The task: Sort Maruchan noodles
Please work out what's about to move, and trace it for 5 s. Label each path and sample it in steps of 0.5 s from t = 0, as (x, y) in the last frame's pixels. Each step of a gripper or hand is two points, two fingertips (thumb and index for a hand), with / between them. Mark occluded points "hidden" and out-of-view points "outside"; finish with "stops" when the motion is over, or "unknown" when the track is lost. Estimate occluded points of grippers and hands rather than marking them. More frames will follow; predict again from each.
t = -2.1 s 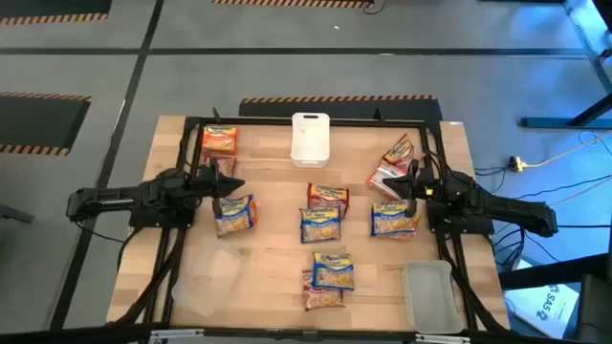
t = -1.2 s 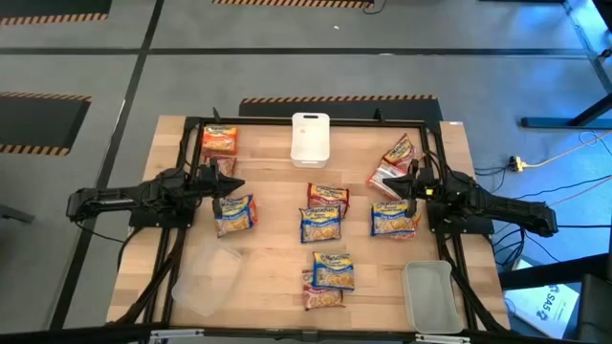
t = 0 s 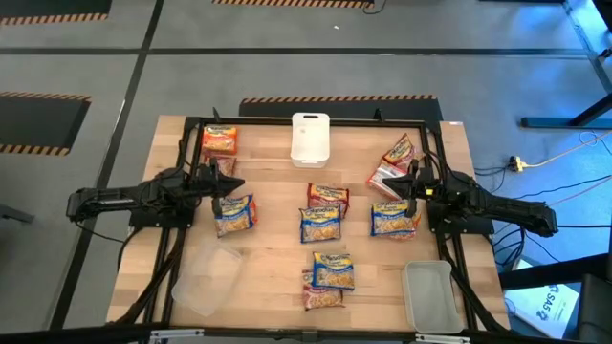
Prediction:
robot's left gripper: (245, 182)/(245, 182) (239, 169)/(239, 169) (245, 167)/(245, 167) (274, 166)/(274, 166) (294, 165)/(295, 167) (318, 195)/(318, 205) (323, 195)/(322, 205) (309, 202)/(311, 210) (298, 216)/(299, 225) (302, 223)/(304, 232) (306, 222)/(307, 231)
robot's right gripper: (382, 182)/(382, 182) (382, 182)/(382, 182) (385, 173)/(385, 173) (386, 170)/(386, 170) (385, 174)/(385, 174) (381, 179)/(381, 178) (370, 198)/(370, 184) (352, 221)/(352, 207) (340, 234)/(344, 225) (333, 232)/(338, 224) (334, 230)/(339, 222)

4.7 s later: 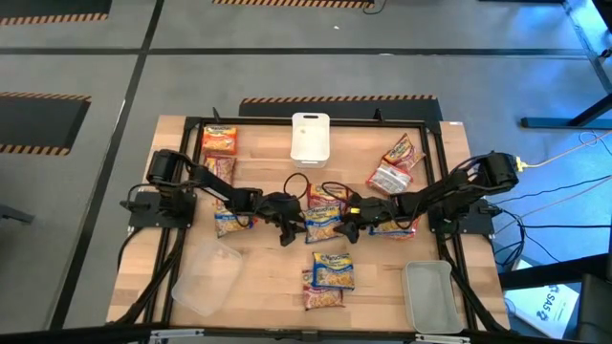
blue noodle packet: (323, 224) (324, 224) (324, 225) (323, 227) (319, 227) (315, 226) (310, 226) (307, 224) stops
robot's left gripper: (305, 222)/(306, 231) (307, 224)/(308, 233) (308, 223)/(309, 232) (309, 223)/(309, 232) (301, 216)/(302, 225) (308, 202)/(309, 212) (308, 204)/(309, 217) (304, 214)/(304, 227) (306, 216)/(307, 229) (308, 222)/(308, 229) (308, 221)/(308, 227)
robot's right gripper: (333, 229)/(338, 221) (334, 230)/(340, 223) (328, 234)/(332, 226) (329, 233)/(330, 229) (329, 233)/(329, 229) (321, 229)/(321, 224) (316, 228)/(316, 222) (314, 227)/(313, 221) (312, 227)/(312, 221) (312, 227)/(312, 221) (318, 232)/(316, 217)

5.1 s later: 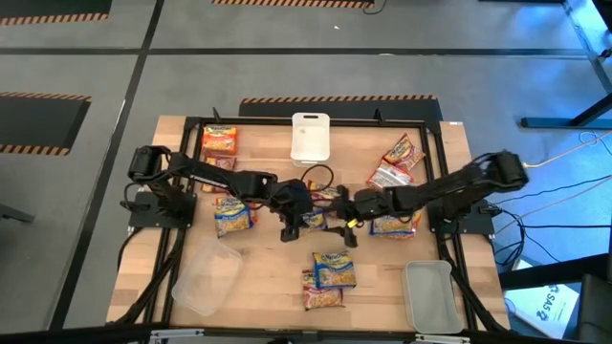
blue noodle packet: (308, 221) (316, 182) (315, 124) (309, 118) (307, 123) stops
human hand: outside outside (265, 342)/(268, 333) (261, 310)/(269, 298) (262, 307)/(270, 295) (262, 307)/(267, 297) (265, 303)/(269, 290) (267, 305)/(272, 289) (266, 304)/(271, 287) (268, 308)/(274, 292) (268, 324)/(273, 308)
robot's left gripper: (309, 219)/(308, 225) (314, 173)/(314, 180) (314, 119)/(314, 126) (309, 116)/(309, 122) (308, 120)/(307, 126) (303, 123)/(303, 129) (304, 122)/(304, 129) (308, 119)/(307, 128) (306, 113)/(306, 123) (309, 114)/(309, 124) (312, 104)/(312, 114)
robot's right gripper: (324, 228)/(322, 212) (334, 215)/(334, 198) (340, 204)/(341, 189) stops

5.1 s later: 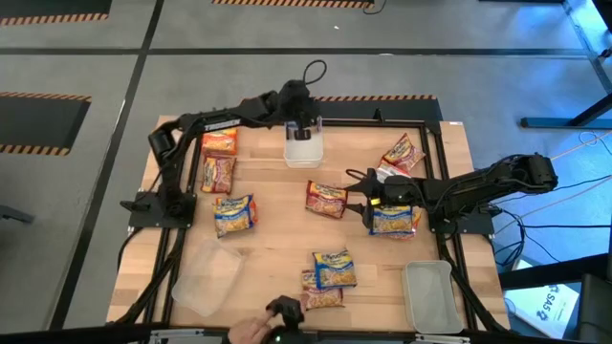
blue noodle packet: (335, 269) (335, 269) (335, 269) (333, 270) (329, 271) (326, 272) (326, 272) (326, 266) (327, 254) (328, 242) (332, 232)
robot's left gripper: (314, 104)/(315, 114) (328, 144)/(330, 155) (323, 213)/(324, 225) (314, 243)/(319, 257) (304, 248)/(312, 259) (315, 256)/(324, 266) (316, 262)/(323, 272) (322, 261)/(324, 266) (326, 259)/(326, 261) (330, 240)/(330, 240) (332, 229)/(332, 229)
robot's right gripper: (341, 204)/(344, 191) (342, 208)/(343, 194) (349, 242)/(346, 228) (358, 271)/(354, 256) (354, 277)/(351, 262) (346, 277)/(343, 261) (345, 275)/(343, 259) (344, 273)/(343, 257) (353, 265)/(352, 248) (349, 241)/(350, 224) (352, 241)/(350, 226)

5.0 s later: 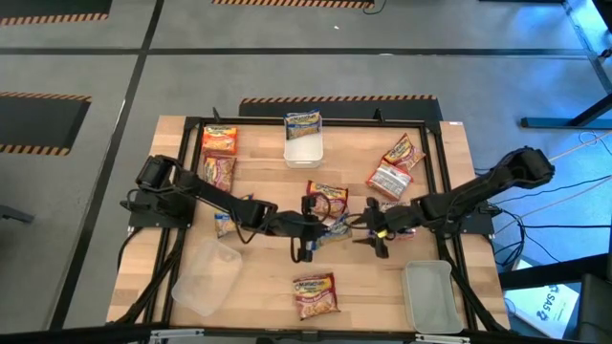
blue noodle packet: (332, 232) (338, 230) (340, 227) (340, 224) (338, 219) (336, 213) (335, 209) (335, 209) (333, 207) (324, 189) (311, 137)
robot's left gripper: (332, 229)/(332, 229) (338, 228)/(338, 228) (340, 226)/(340, 226) (339, 221)/(339, 228) (333, 202)/(336, 217) (333, 206)/(335, 222) (331, 198)/(333, 213) (333, 209)/(334, 221) (333, 210)/(334, 217) (323, 186)/(323, 192) (309, 131)/(309, 136)
robot's right gripper: (352, 241)/(350, 226) (350, 235)/(349, 220) (349, 233)/(348, 222) (348, 227)/(348, 224) (348, 221)/(347, 218) (341, 218)/(341, 215) (340, 217)/(340, 215) (339, 216)/(339, 213) (340, 219)/(339, 209) (354, 215)/(354, 200) (349, 214)/(350, 200)

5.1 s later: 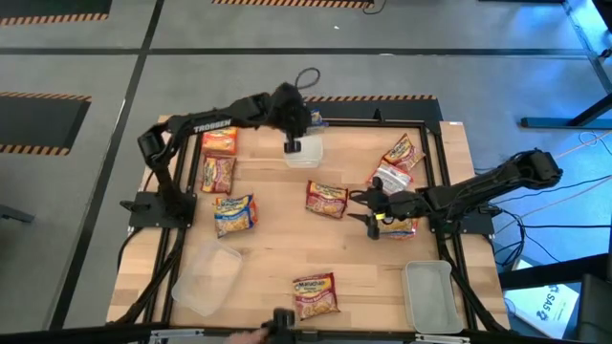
blue noodle packet: (309, 127) (305, 126) (302, 128) (300, 130) stops
human hand: (261, 340)/(268, 330) (257, 323)/(266, 313) (255, 324)/(263, 314) (257, 322)/(261, 311) (259, 320)/(260, 307) (260, 318)/(258, 304) outside outside outside outside outside
robot's left gripper: (309, 127)/(309, 132) (306, 131)/(306, 136) (303, 129)/(304, 134) (295, 136)/(296, 140) (298, 131)/(298, 136) (297, 124)/(297, 131) (298, 118)/(299, 126) (307, 124)/(309, 132) (315, 168)/(316, 177) (296, 215)/(297, 224) (249, 215)/(252, 222)
robot's right gripper: (347, 214)/(349, 201) (345, 215)/(347, 202) (345, 216)/(347, 202) (345, 216)/(347, 202) (345, 219)/(346, 206) (345, 221)/(346, 207) (345, 221)/(345, 208) (344, 222)/(345, 208) (345, 224)/(345, 210) stops

